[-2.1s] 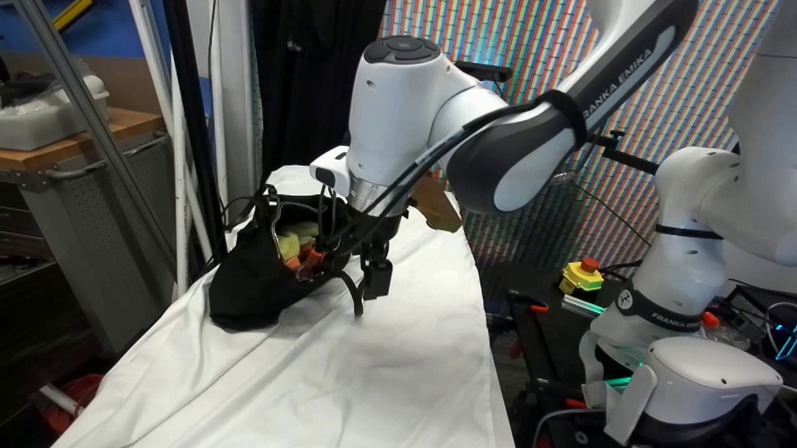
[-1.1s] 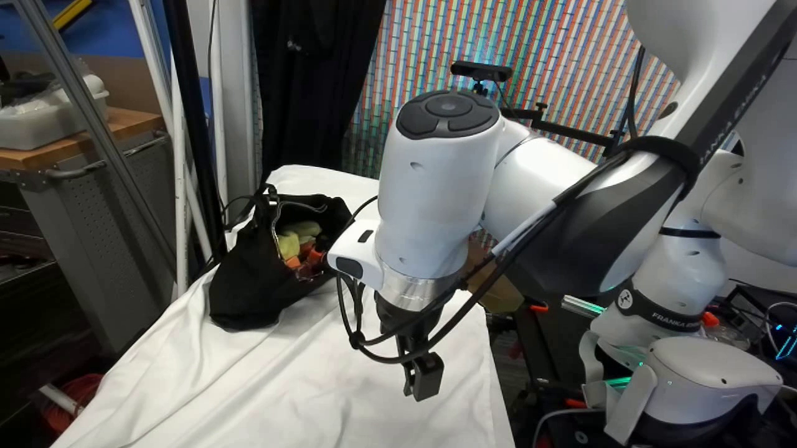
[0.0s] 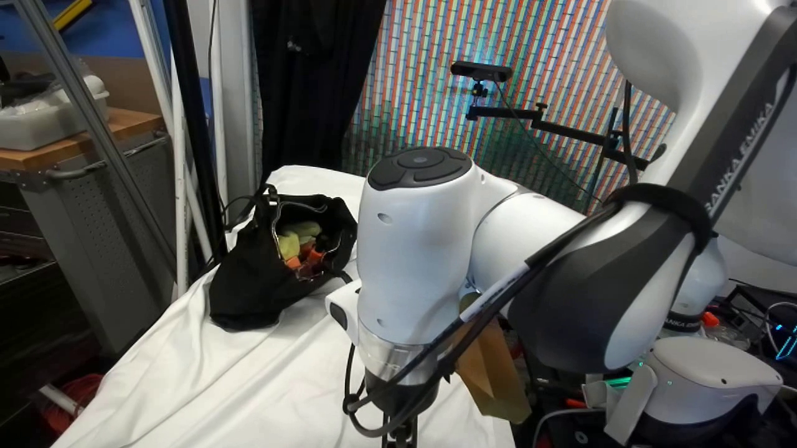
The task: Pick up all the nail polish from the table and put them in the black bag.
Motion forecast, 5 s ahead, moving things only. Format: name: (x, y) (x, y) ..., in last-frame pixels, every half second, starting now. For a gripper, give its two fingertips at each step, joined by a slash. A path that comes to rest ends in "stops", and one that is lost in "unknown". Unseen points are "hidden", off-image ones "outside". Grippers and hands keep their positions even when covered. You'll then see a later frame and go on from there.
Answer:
gripper: (395, 408)/outside outside outside outside outside outside outside outside outside outside outside

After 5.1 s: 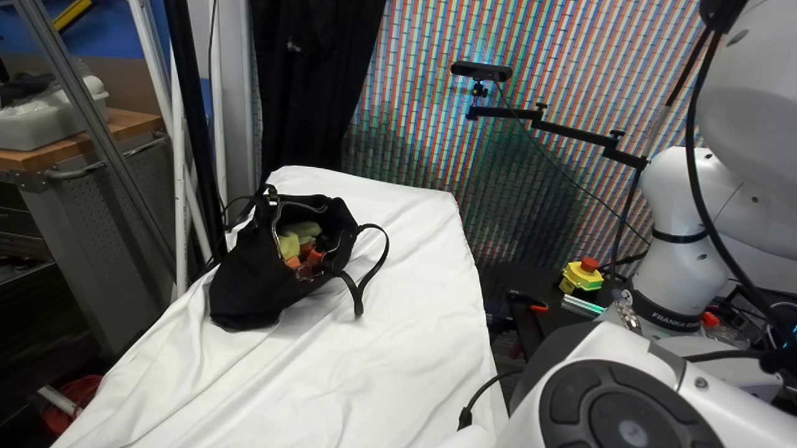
dark nail polish bottle: hidden hidden hidden hidden hidden hidden hidden hidden hidden (372, 365) (355, 332)
gripper: outside outside outside outside outside outside outside outside outside (383, 366)/(376, 391) (360, 288)/(352, 307)

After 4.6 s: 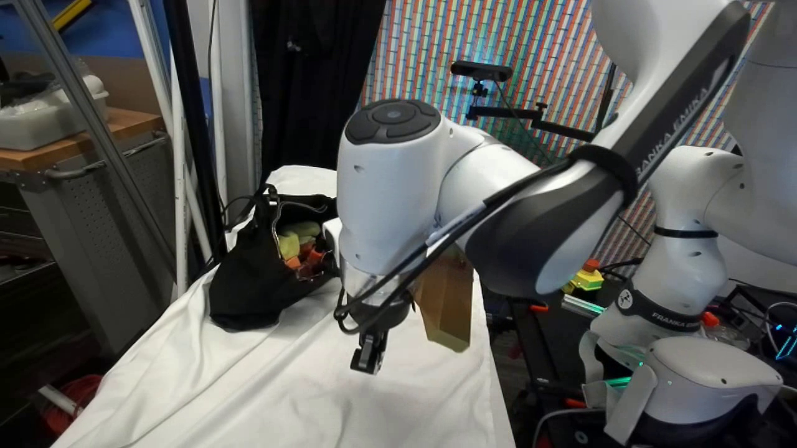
dark nail polish bottle: (372, 365) (351, 324) (330, 283) (309, 246) (297, 249) hidden hidden hidden hidden hidden hidden
gripper: (377, 348)/(371, 371) (356, 277)/(348, 295) (334, 238)/(326, 254) (317, 235)/(308, 250) (308, 238)/(299, 252) (308, 232)/(292, 259) (311, 227)/(291, 262) (323, 234)/(304, 269) (348, 252)/(334, 294) (377, 282)/(369, 331) (397, 337)/(396, 399)

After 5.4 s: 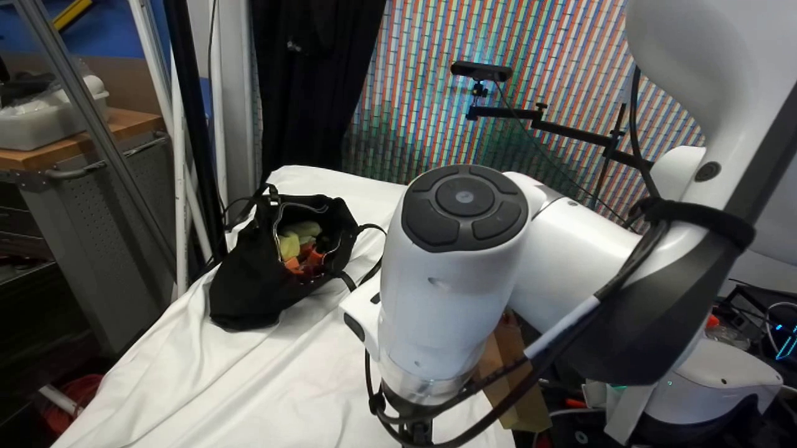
gripper: (403, 385)/outside (385, 437)/outside outside outside outside outside outside outside outside outside outside

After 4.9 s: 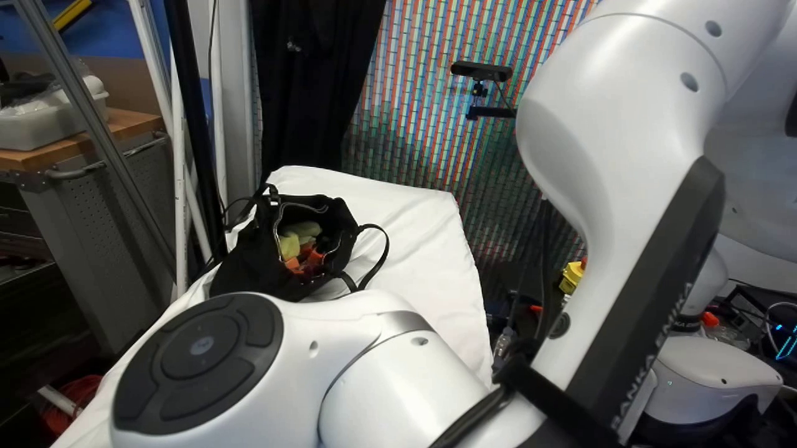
pink nail polish bottle: hidden hidden hidden (284, 396) (291, 308) (299, 262) (303, 245) (307, 229) (300, 240) (309, 256) (311, 259)
gripper: outside outside outside (301, 361)/(294, 387) (304, 285)/(295, 304) (309, 247)/(299, 263) (310, 214)/(300, 228) (316, 211)/(307, 224) (304, 223)/(294, 235) (305, 222)/(286, 246) (333, 227)/(322, 260)

